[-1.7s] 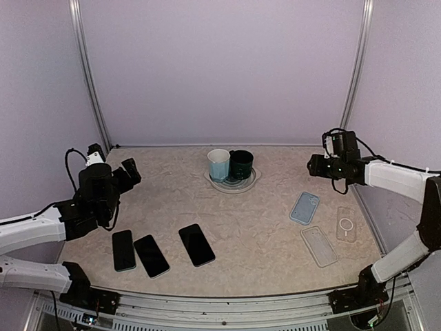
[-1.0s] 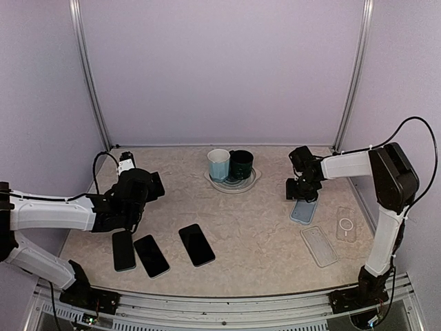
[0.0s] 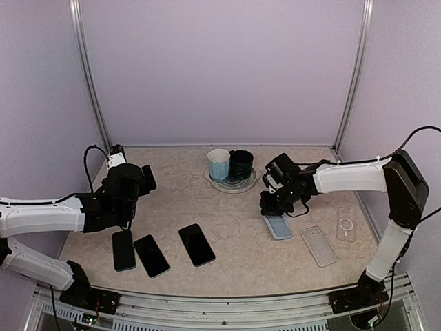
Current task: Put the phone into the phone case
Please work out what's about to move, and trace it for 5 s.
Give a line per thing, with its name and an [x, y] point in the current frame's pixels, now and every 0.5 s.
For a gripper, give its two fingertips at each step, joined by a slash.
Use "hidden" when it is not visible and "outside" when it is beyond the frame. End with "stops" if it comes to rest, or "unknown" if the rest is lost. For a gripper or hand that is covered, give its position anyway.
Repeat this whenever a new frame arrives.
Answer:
light blue phone case: [276, 223] [263, 236] stops
black phone with pink edge: [196, 245] [196, 245] [196, 245] [198, 245] [199, 246] [204, 242] [245, 217] [261, 218] [262, 224] [264, 228] [265, 231]
robot's left gripper: [118, 176]/[147, 168] [117, 179]/[145, 169] [113, 185]/[141, 174] [109, 185]/[135, 171] [110, 185]/[135, 171] [113, 186]/[139, 173] [118, 187]/[144, 175] [153, 181]/[182, 175] [161, 181]/[190, 177] stops
robot's right gripper: [262, 213]/[262, 213] [239, 228]/[256, 226] [187, 243]/[214, 233] [186, 249]/[212, 238] [191, 252]/[210, 244] [195, 248]/[214, 239] [230, 219]/[249, 211] [257, 225]/[274, 218] [251, 228]/[269, 222] [256, 233]/[274, 227] [258, 236]/[276, 230]

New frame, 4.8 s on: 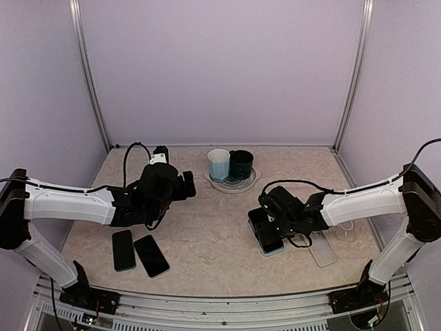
light blue phone case: [265, 237] [265, 238] [265, 238] [265, 239] [263, 237] [261, 235] [260, 231] [257, 227] [249, 225] [247, 215] [250, 213]
black phone with pink edge: [265, 230] [265, 232] [265, 235] [265, 235] [262, 235] [261, 231] [259, 226] [257, 223] [249, 224] [247, 217] [250, 216]
robot's left gripper: [163, 179]/[192, 175] [162, 179]/[191, 175] [162, 178]/[191, 175] [163, 178]/[192, 175] [207, 197]/[229, 195] [233, 219]/[250, 211] [241, 223]/[254, 215] [251, 216]/[253, 215] [250, 213]/[253, 214] [245, 209]/[247, 214] [249, 204]/[250, 210]
robot's right gripper: [257, 235]/[275, 228] [258, 238]/[277, 231] [254, 243]/[280, 234] [257, 244]/[275, 238] [255, 243]/[273, 236] [254, 241]/[271, 234] [250, 231]/[267, 225] [248, 232]/[265, 225] [256, 218]/[274, 208] [259, 220]/[264, 198] [249, 223]/[249, 217]

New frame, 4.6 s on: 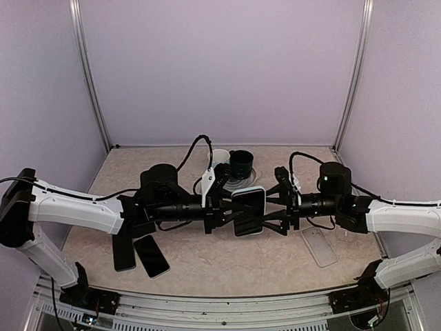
light blue phone case: [249, 210] [250, 214] [261, 191] [265, 180] [265, 181] [268, 192] [262, 203] [260, 207] [261, 209] [258, 213] [253, 218]
black phone with pink edge: [249, 213] [250, 217] [261, 193] [265, 182] [265, 183] [269, 194] [262, 204] [261, 209] [262, 211] [258, 214] [253, 219]
robot's left gripper: [247, 203]/[249, 208] [250, 206]/[251, 212] [242, 182]/[250, 217] [255, 201]/[258, 214] [260, 200]/[261, 210] [262, 210]/[263, 214] [255, 218]/[256, 222] [254, 210]/[259, 230] [265, 208]/[266, 212] [260, 210]/[261, 214] [261, 218]/[262, 221]
robot's right gripper: [256, 221]/[259, 199] [249, 224]/[249, 222] [256, 208]/[256, 205] [261, 192]/[260, 189] [260, 195]/[260, 191] [267, 205]/[261, 173] [265, 202]/[261, 184] [262, 198]/[261, 193] [263, 201]/[262, 195] [258, 210]/[256, 187] [259, 209]/[258, 203]

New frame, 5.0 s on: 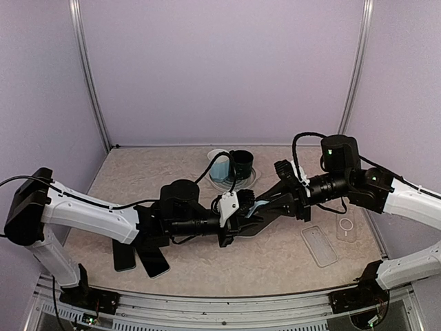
light blue phone case: [252, 218] [258, 219] [256, 213] [256, 215] [255, 221] [254, 222] [256, 222] [259, 219] [264, 208] [267, 204] [267, 202]
black phone with pink edge: [253, 219] [258, 220] [256, 215] [256, 217] [255, 223] [254, 224] [256, 224] [259, 220] [264, 210] [267, 205] [267, 204]
robot's left gripper: [261, 217]/[262, 221] [262, 217]/[263, 221] [259, 212]/[260, 216] [258, 213]/[259, 217] [243, 199]/[249, 217] [249, 210]/[249, 212] [254, 214]/[255, 217] [252, 203]/[253, 206] [249, 197]/[256, 223] [254, 212]/[256, 226] [258, 220]/[260, 228]
robot's right gripper: [259, 209]/[258, 202] [260, 215]/[257, 190] [270, 214]/[269, 195] [267, 209]/[266, 206] [263, 219]/[263, 216] [262, 219]/[262, 216] [261, 219]/[261, 203] [260, 223]/[260, 221] [267, 211]/[266, 208] [267, 208]/[267, 205] [268, 207]/[267, 204]

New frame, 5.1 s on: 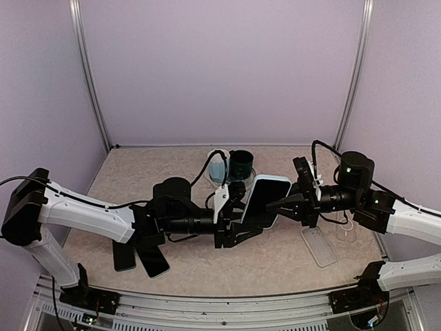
light blue phone case: [266, 201] [260, 206] [254, 222] [255, 224] [258, 227] stops
black phone with pink edge: [266, 203] [260, 206] [254, 222] [255, 223] [258, 226] stops
plain clear phone case: [319, 246] [319, 246] [319, 246] [319, 246] [319, 246] [319, 246] [317, 247] [289, 239] [253, 238] [236, 252] [233, 254]
robot's left gripper: [257, 212]/[262, 232] [205, 167]/[233, 182] [202, 179]/[226, 187] [206, 200]/[228, 207] [203, 198]/[226, 205] [197, 192]/[224, 200] [181, 187]/[210, 192] [161, 190]/[191, 190] [141, 206]/[172, 199] [128, 232]/[154, 219] [131, 253]/[153, 239]
robot's right gripper: [267, 206]/[267, 203] [261, 209]/[262, 208] [254, 222]/[256, 222] [255, 221]/[259, 221] [265, 221]/[273, 220] [290, 219]/[306, 216] [301, 246]/[310, 243] [298, 239]/[298, 239] [228, 247]/[228, 247] [193, 243]/[211, 236] [191, 244]/[210, 234]

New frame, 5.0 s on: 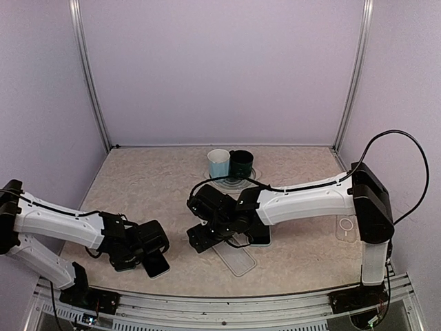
black phone with silver edge: [152, 256] [159, 256] [184, 265] [185, 266] [185, 266] [191, 262] [197, 262] [197, 262] [198, 262] [199, 262] [200, 258]
black phone with green edge: [124, 250] [134, 247] [149, 237] stops
robot's left gripper: [131, 254]/[153, 239] [142, 247]/[162, 236] [173, 250]/[194, 241] [157, 256]/[175, 248] [156, 264]/[167, 260] [183, 273]/[191, 271] [176, 254]/[192, 251] [128, 219]/[154, 205] [121, 214]/[148, 201] [126, 216]/[153, 205] [124, 216]/[151, 205]
robot's right gripper: [191, 243]/[211, 233] [198, 238]/[217, 228] [217, 233]/[237, 225] [216, 245]/[225, 241] [205, 270]/[209, 268] [203, 239]/[207, 237] [195, 248]/[216, 238] [182, 267]/[207, 252] [185, 265]/[207, 251] [187, 264]/[205, 252] [188, 259]/[206, 246]

